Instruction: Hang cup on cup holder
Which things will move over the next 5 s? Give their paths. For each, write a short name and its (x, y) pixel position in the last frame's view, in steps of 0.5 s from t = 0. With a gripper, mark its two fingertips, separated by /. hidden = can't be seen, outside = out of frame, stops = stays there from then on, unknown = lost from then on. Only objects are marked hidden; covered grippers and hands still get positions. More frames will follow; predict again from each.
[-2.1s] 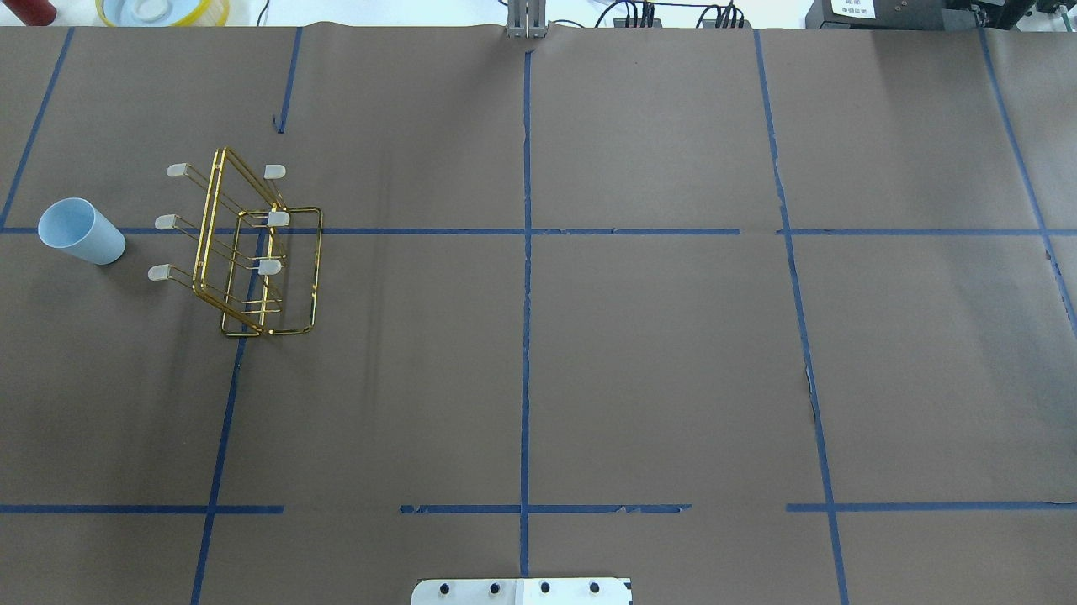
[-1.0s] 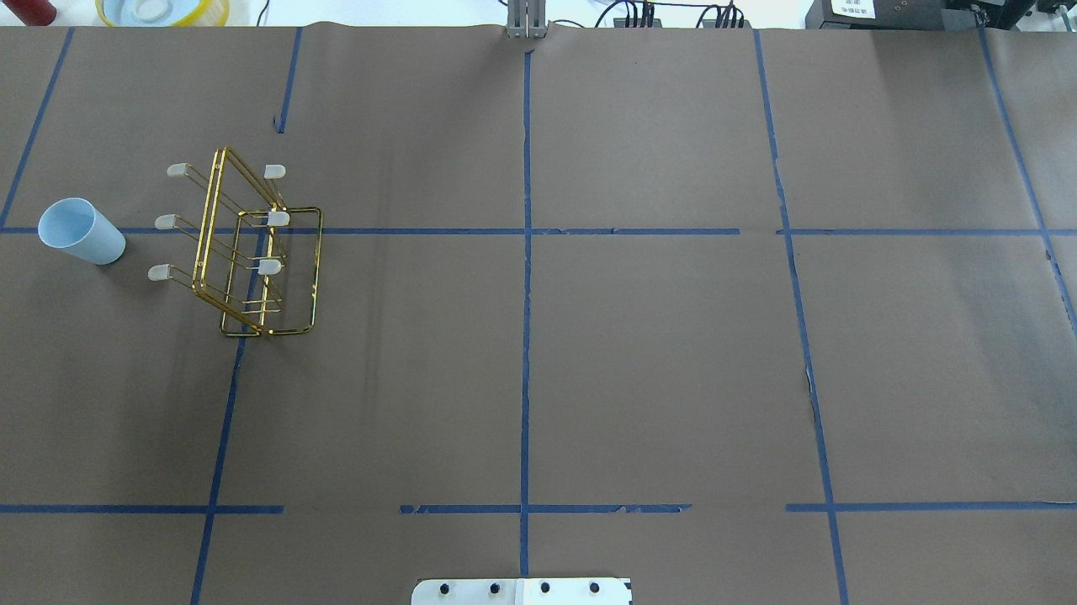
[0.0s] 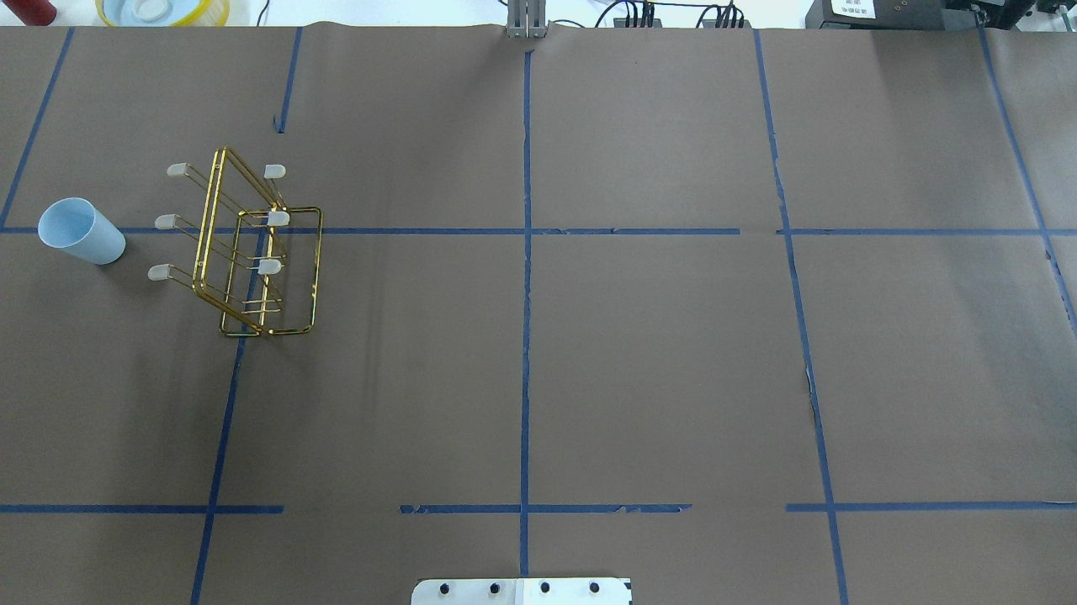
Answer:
robot's left gripper: outside outside/(18, 251) outside/(59, 251) outside/(60, 237) (32, 254)/(94, 237) (38, 257)/(101, 242) (55, 260)/(117, 246) (64, 273)/(126, 261) (54, 266)/(117, 252) (57, 241)/(119, 225) (53, 232)/(116, 216)

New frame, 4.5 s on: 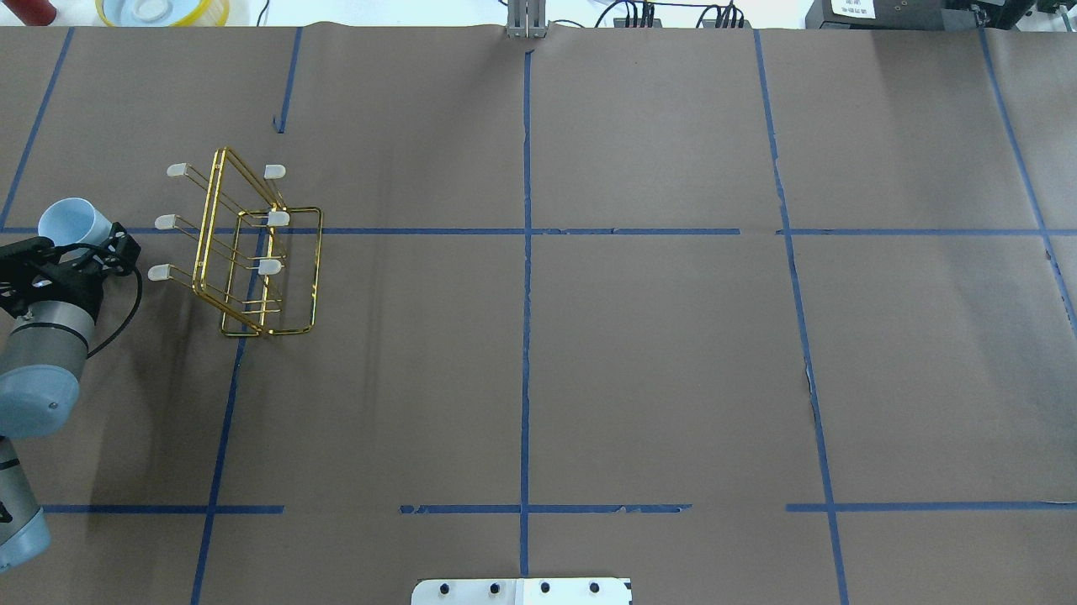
light blue cup: (81, 230) (81, 229) (81, 227) (62, 197) (11, 188) hidden hidden hidden (0, 197) (10, 193) (43, 202)
robot's left gripper: (57, 242)/(119, 227) (52, 232)/(115, 216) (58, 229)/(118, 213) (47, 198)/(93, 185) outside/(10, 146) outside outside outside (8, 203)/outside (22, 187)/outside (95, 207)/(34, 185)

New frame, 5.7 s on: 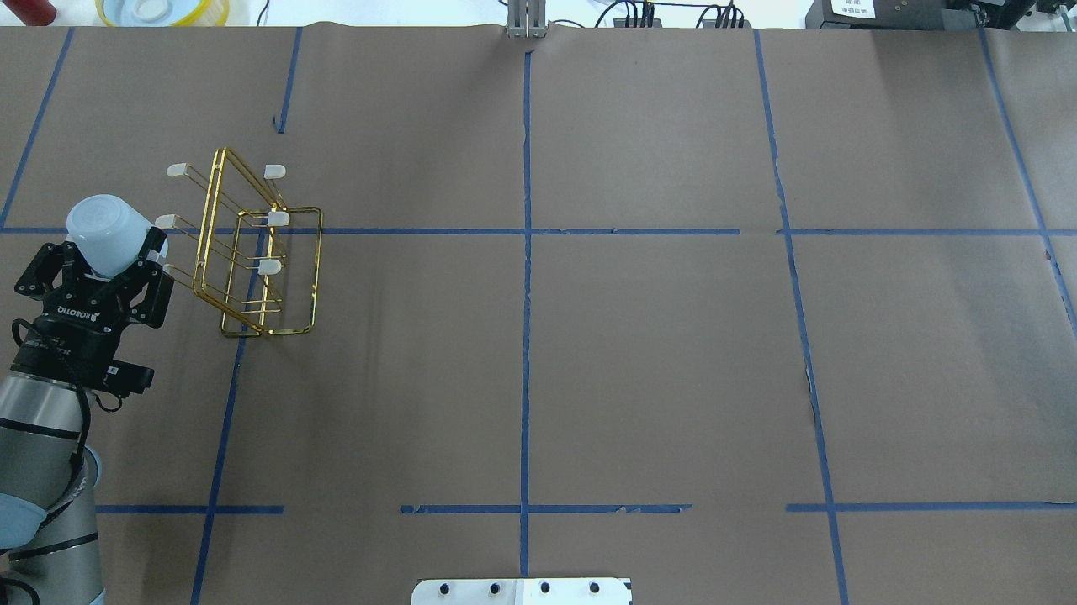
light blue cup: (114, 235) (121, 241) (130, 247) (138, 250) (163, 265) (178, 278) stops
robot's left gripper: (161, 233)/(106, 218) (166, 237)/(112, 223) (175, 243)/(122, 229) (181, 246)/(129, 232) (184, 248)/(130, 234) (191, 254)/(118, 234) (181, 238)/(105, 214) (146, 193)/(61, 152) (83, 143)/outside (9, 141)/outside outside

